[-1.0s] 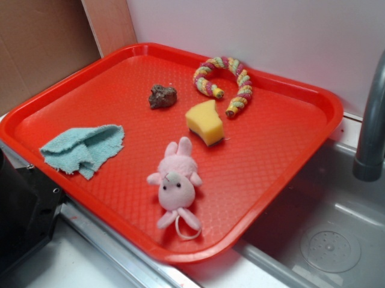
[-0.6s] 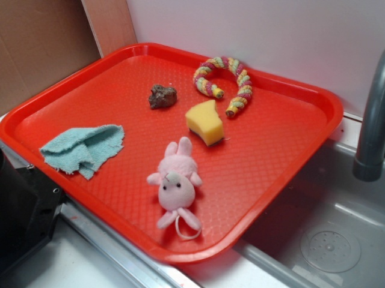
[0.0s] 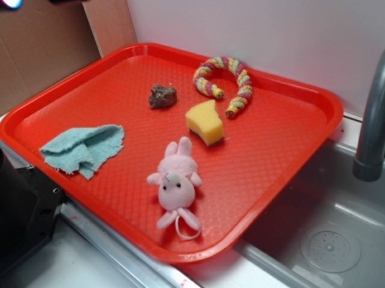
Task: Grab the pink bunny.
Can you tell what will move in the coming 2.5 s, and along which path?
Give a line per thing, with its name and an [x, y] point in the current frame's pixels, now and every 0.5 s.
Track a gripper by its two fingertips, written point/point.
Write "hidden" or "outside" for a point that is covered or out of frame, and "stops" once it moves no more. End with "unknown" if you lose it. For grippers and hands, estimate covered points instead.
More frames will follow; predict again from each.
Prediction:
pink plush bunny: [176, 183] [176, 183] [176, 183] [164, 171] [152, 159] [123, 78]
robot's right gripper: [21, 10]/[75, 2] [82, 93]/[144, 81] [130, 159]/[187, 151] [160, 197]/[212, 194] [154, 162]/[190, 160] [116, 64]/[150, 66]

